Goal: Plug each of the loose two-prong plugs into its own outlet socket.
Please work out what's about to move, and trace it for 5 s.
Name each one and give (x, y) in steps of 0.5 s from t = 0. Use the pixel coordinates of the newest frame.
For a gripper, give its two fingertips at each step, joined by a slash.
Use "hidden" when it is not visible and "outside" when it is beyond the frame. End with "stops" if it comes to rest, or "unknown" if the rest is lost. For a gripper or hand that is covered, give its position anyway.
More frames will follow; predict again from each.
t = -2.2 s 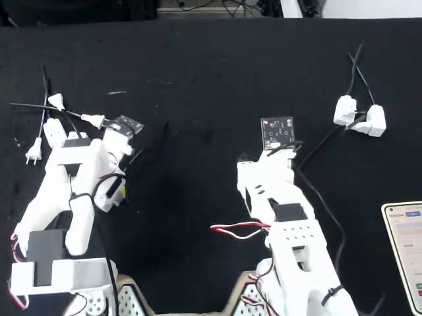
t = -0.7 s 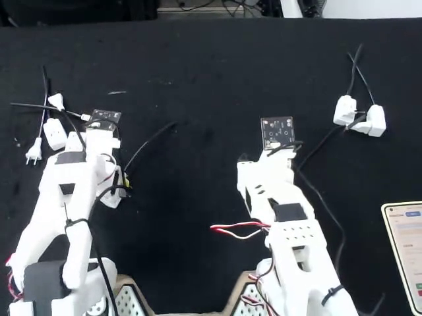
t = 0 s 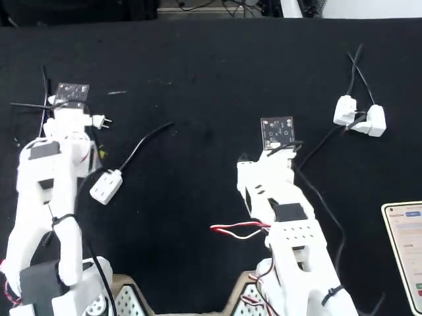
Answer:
white outlet socket with black cord: (107, 187) (117, 195) (152, 199) (152, 199) (147, 209) (146, 223) (146, 223) (180, 205) (185, 194) (184, 195) (181, 202)
left gripper: (103, 158)/(84, 157) (108, 194)/(90, 191) (141, 205)/(123, 195) (142, 161)/(124, 157) (138, 182)/(127, 180) (134, 189)/(120, 185) (133, 230)/(121, 219) (181, 218)/(171, 205) (161, 188)/(142, 181) (133, 162)/(112, 161) (124, 185)/(109, 184)

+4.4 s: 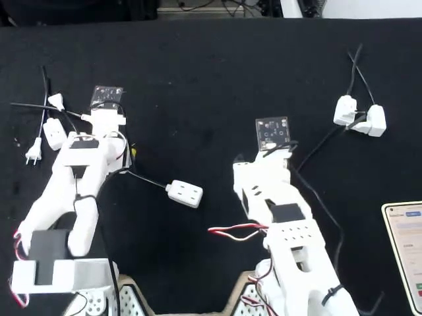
white outlet socket with black cord: (185, 194) (181, 201) (178, 208) (177, 213) (175, 218) (169, 231) hidden (167, 229) (163, 226) (160, 223) (160, 223)
left gripper: (134, 157)/(112, 156) (126, 181)/(110, 179) (119, 196)/(106, 195) (116, 185)/(102, 186) (117, 192)/(103, 192) (116, 189)/(102, 190) (117, 189)/(103, 190) (117, 190)/(104, 192) (117, 190)/(104, 192) (117, 190)/(104, 192) (109, 189)/(95, 192)
right gripper: (239, 157)/(248, 155) (238, 157)/(247, 155) (237, 157)/(246, 155) (227, 170)/(237, 164) (181, 224)/(195, 207) (167, 243)/(178, 223) (167, 244)/(176, 226) (168, 238)/(178, 221) (165, 234)/(176, 217) (169, 224)/(182, 208) (172, 225)/(185, 207)

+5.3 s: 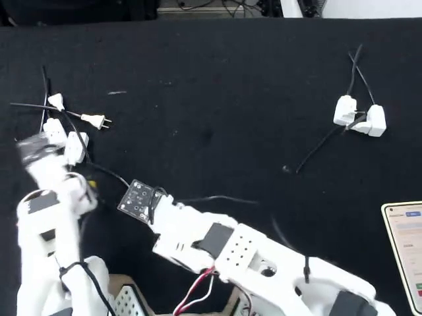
white outlet socket with black cord: hidden hidden hidden hidden (189, 203) hidden hidden hidden (195, 165) stops
left gripper: (96, 187)/(82, 192) (90, 186)/(77, 192) (84, 185)/(72, 192) (79, 184)/(67, 192) (79, 184)/(67, 192) (79, 184)/(67, 192) (79, 184)/(67, 192) (79, 184)/(67, 192) (79, 184)/(67, 192) (102, 183)/(89, 187) (140, 169)/(125, 169)
right gripper: (161, 242)/(173, 221) (164, 240)/(176, 220) (167, 238)/(180, 219) (172, 233)/(184, 215) (181, 219)/(194, 203) (186, 210)/(198, 194) (188, 205)/(199, 188) (190, 200)/(200, 182) (194, 182)/(204, 165) (209, 172)/(217, 153) (224, 166)/(236, 152)

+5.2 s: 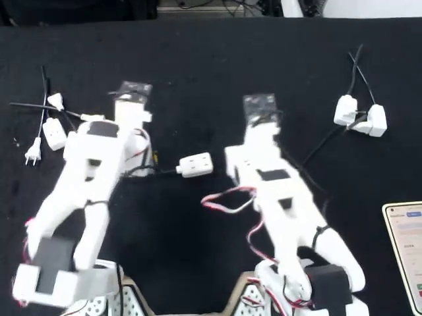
white outlet socket with black cord: (195, 165) (195, 165) (191, 169) (176, 186) (165, 204) (158, 215) (158, 215) (157, 214) (157, 211) (157, 208) (156, 205)
left gripper: (156, 163)/(141, 162) (171, 157)/(155, 155) (175, 163)/(162, 162) (162, 180)/(152, 179) (135, 202)/(122, 200) (128, 227)/(112, 220) (135, 242)/(120, 231) (126, 237)/(114, 227) (126, 232)/(115, 223) (127, 227)/(117, 219) (112, 212)/(101, 206)
right gripper: (230, 165)/(246, 155) (214, 174)/(224, 160) (206, 173)/(212, 161) (189, 188)/(196, 174) (179, 195)/(190, 181) (195, 182)/(207, 172) (228, 159)/(239, 155) (229, 160)/(239, 156) stops

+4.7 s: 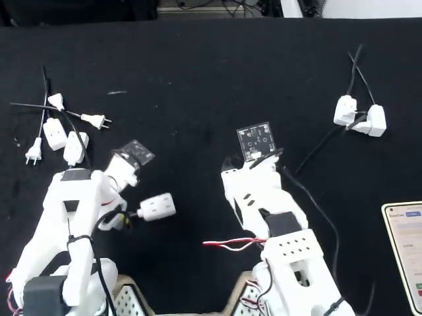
white outlet socket with black cord: (157, 207) (156, 204) (155, 201) (154, 197) (154, 197) (154, 197) (154, 197) (154, 197) (154, 197) (154, 197) hidden
left gripper: (127, 224)/(117, 217) (102, 203)/(89, 198) (76, 182)/(62, 179) (51, 161)/(34, 160) (47, 144)/(30, 145) (47, 146)/(35, 147) (68, 149)/(57, 148) (89, 152)/(79, 150) (124, 158)/(114, 154) (196, 182)/(188, 175) (210, 201)/(198, 189)
right gripper: (227, 162)/(237, 158) (227, 162)/(237, 158) (227, 162)/(237, 158) (227, 162)/(237, 158) (227, 163)/(237, 159) (227, 163)/(237, 159) (242, 157)/(253, 154) (257, 152)/(268, 150) (279, 153)/(290, 153) (314, 177)/(325, 179) (318, 187)/(328, 189)

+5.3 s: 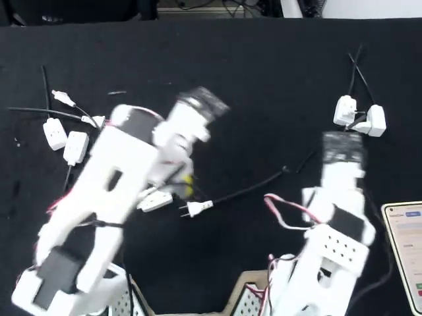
white two-prong plug with black cord: (197, 208) (197, 208) hidden hidden hidden hidden (197, 208) (192, 204) (187, 200) (189, 193) hidden
left gripper: (189, 195)/(171, 180) (127, 195)/(103, 190) (124, 190)/(103, 192) (123, 188)/(103, 192) (117, 188)/(98, 194) (116, 189)/(97, 194) (117, 190)/(97, 195) (117, 190)/(98, 196) (117, 190)/(98, 196) (117, 190)/(98, 196) (115, 187)/(96, 192)
right gripper: (309, 188)/(320, 189) (228, 205)/(239, 192) (216, 224)/(221, 204) (208, 232)/(208, 210) (204, 223)/(201, 203) (201, 215)/(198, 201) (200, 213)/(197, 201) (194, 209)/(193, 197) (189, 205)/(188, 193) (190, 198)/(191, 186) (184, 135)/(191, 127)

